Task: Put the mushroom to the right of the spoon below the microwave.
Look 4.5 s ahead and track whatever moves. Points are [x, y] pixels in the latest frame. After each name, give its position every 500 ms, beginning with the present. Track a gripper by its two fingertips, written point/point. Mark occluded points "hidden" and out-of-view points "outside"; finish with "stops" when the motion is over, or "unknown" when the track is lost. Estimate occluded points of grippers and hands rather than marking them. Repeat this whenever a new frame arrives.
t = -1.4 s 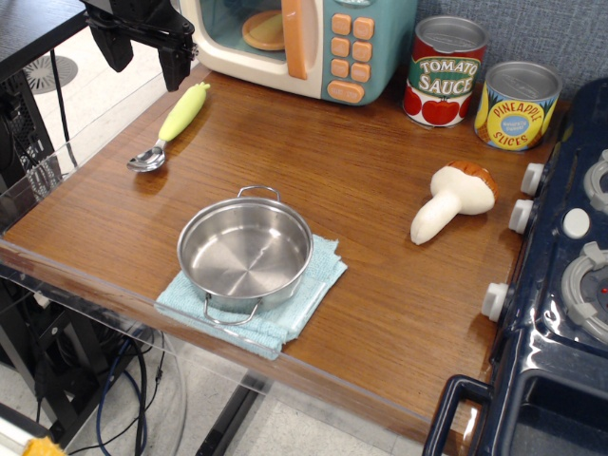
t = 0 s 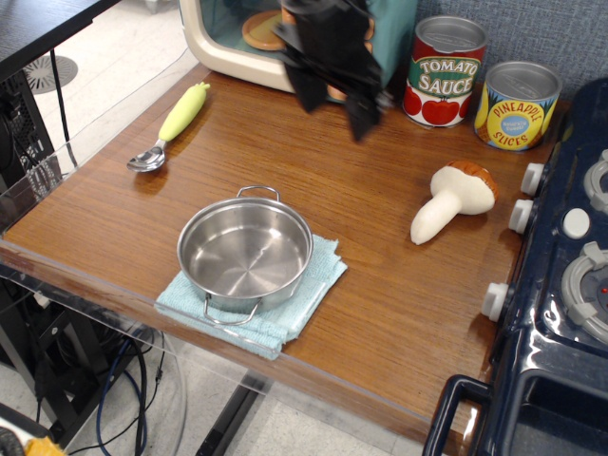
toy mushroom with white stem and brown cap: [456, 199] [456, 199] [454, 195] [453, 192] [426, 163] [330, 109] [262, 81] [245, 98] [241, 108] [241, 108]
black robot gripper: [311, 110]/[360, 139] [376, 167]/[423, 201] [403, 199]/[442, 230] [414, 210]/[437, 229] [389, 179]/[408, 196] [297, 126]/[317, 140] [234, 101]/[254, 112] [223, 120]/[243, 131] [214, 128]/[247, 142] [205, 115]/[253, 134]

